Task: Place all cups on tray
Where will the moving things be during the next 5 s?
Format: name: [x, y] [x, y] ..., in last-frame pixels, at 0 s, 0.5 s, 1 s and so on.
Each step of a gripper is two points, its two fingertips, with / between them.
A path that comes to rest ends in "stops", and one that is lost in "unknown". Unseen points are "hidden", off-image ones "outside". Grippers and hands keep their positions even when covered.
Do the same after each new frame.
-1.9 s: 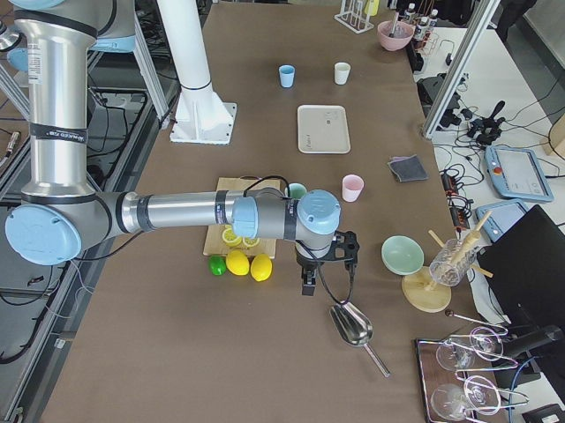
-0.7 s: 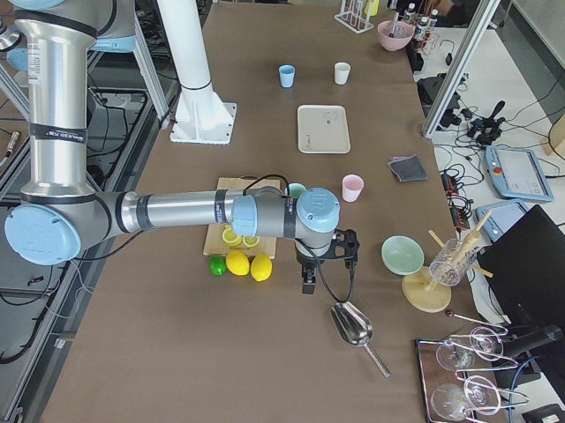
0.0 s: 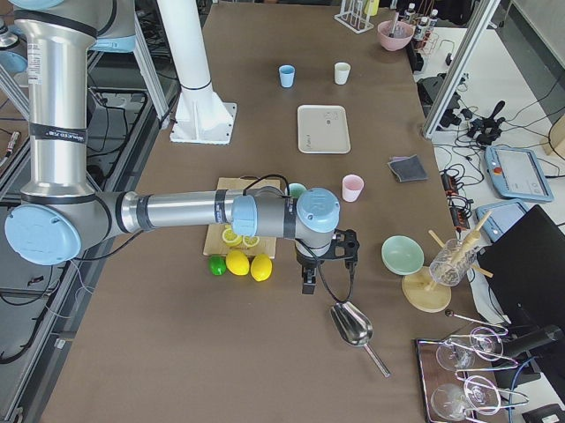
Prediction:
blue cup: [287, 76] [287, 76] [287, 76] [287, 76] [287, 76] [287, 76] [287, 76] [287, 76] [288, 76] [291, 78] [301, 83]
robot's left gripper: outside outside/[329, 2] [328, 10]/[327, 13] [315, 35]/[313, 41] [297, 53]/[295, 60] [291, 59]/[288, 64] [291, 60]/[288, 66] [291, 63]/[289, 69] [287, 68]/[286, 72] [290, 69]/[290, 69] [301, 77]/[301, 77]
robot's right gripper: [307, 255]/[307, 287] [310, 253]/[310, 284] [311, 252]/[311, 283] [311, 251]/[311, 282] [311, 251]/[311, 282] [311, 251]/[311, 282] [314, 237]/[312, 267] [317, 210]/[314, 236] [315, 202]/[313, 226] [317, 195]/[315, 219] [316, 192]/[315, 215]

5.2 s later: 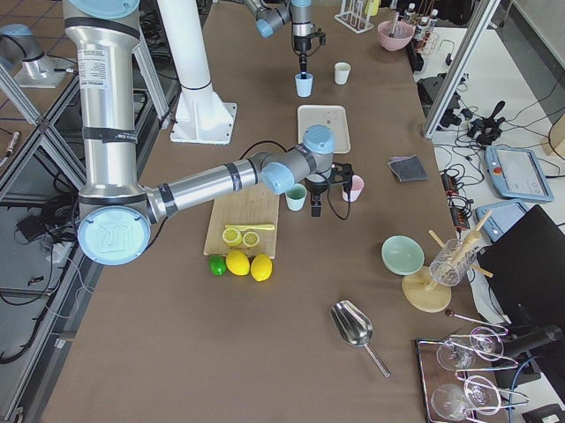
blue cup: [304, 85] [306, 87] [309, 90] [311, 96] [314, 103] [316, 108] hidden hidden hidden hidden hidden
green cup: [296, 197] [296, 197] [296, 197] [295, 197] [295, 197] [296, 191] [306, 168] [314, 142] [315, 128] [314, 130] [312, 133]
robot's left gripper: [305, 80]/[305, 80] [308, 83]/[308, 83] [308, 83]/[308, 84] [312, 89]/[312, 90] [313, 95]/[314, 95] [315, 98]/[315, 99] [314, 90]/[316, 97] [319, 77]/[318, 85] [338, 51]/[334, 60] [349, 38]/[344, 48] [348, 43]/[343, 52]
robot's right gripper: [314, 190]/[314, 212] [303, 188]/[305, 209] [295, 192]/[297, 211] [294, 197]/[295, 213] [294, 197]/[295, 212] [295, 200]/[295, 200] [302, 180]/[302, 181] [315, 149]/[315, 149] [315, 133]/[315, 133] [312, 130]/[312, 131] [310, 135]/[310, 136]

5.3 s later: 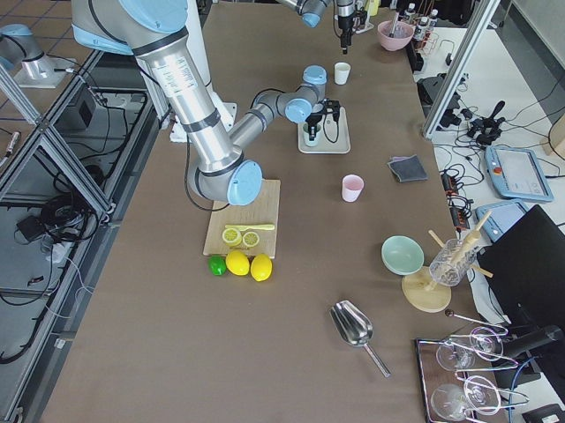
cream cup: [342, 73] [342, 73] [342, 73] [342, 73] [342, 73] [343, 77] [342, 86] [342, 95] [340, 97] [339, 99] [335, 103]
robot's left gripper: [348, 44]/[344, 52] [346, 47]/[344, 54] [340, 58]/[338, 65] [339, 61]/[337, 67] [340, 65]/[339, 68] [346, 66]/[346, 66] [349, 71]/[349, 71] [341, 85]/[341, 85] [338, 90]/[338, 91] [337, 91]/[337, 91] [332, 97]/[332, 97]
robot's right gripper: [311, 138]/[311, 138] [313, 133]/[313, 141] [321, 121]/[320, 138] [324, 114]/[322, 132] [326, 113]/[324, 132] [330, 116]/[328, 135] [340, 139]/[341, 158] [350, 167]/[354, 186] [356, 182]/[360, 202] [351, 181]/[355, 201] [349, 182]/[352, 201]

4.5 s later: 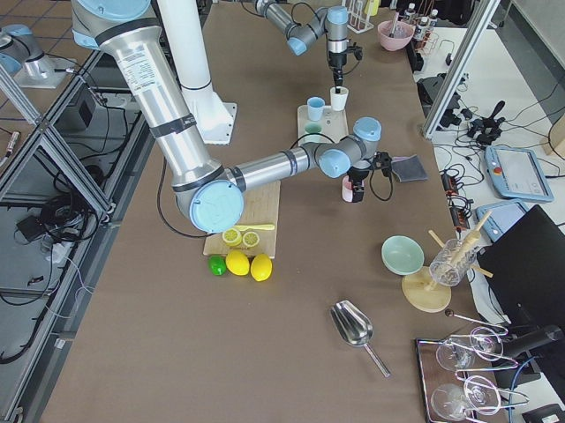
pink cup: [352, 188] [352, 188] [352, 186] [353, 173] [354, 160] [354, 147] [346, 139] [338, 132] stops
robot's left gripper: [337, 91]/[338, 91] [332, 97]/[332, 97] [330, 98]/[330, 99] [329, 95]/[330, 103] [331, 90]/[333, 98] [339, 73]/[338, 81] [343, 44]/[342, 52] [346, 25]/[345, 33] [343, 20]/[342, 29] [338, 20]/[337, 29] [330, 10]/[328, 18]
robot's right gripper: [351, 182]/[355, 201] [349, 182]/[352, 201] [348, 184]/[351, 202] [348, 191]/[349, 195] [354, 179]/[354, 180] [355, 154]/[355, 155] [342, 138]/[342, 139] [336, 135]/[336, 136] [338, 135]/[338, 135] [344, 125]/[343, 133] [358, 127]/[358, 146]

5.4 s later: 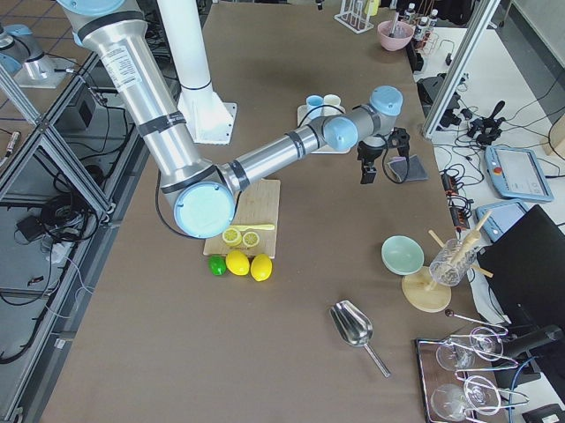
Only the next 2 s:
robot's left gripper: outside/[318, 6] outside outside stops
robot's right gripper: [359, 167]/[363, 189] [344, 226]/[349, 254] [325, 263]/[328, 293] stops

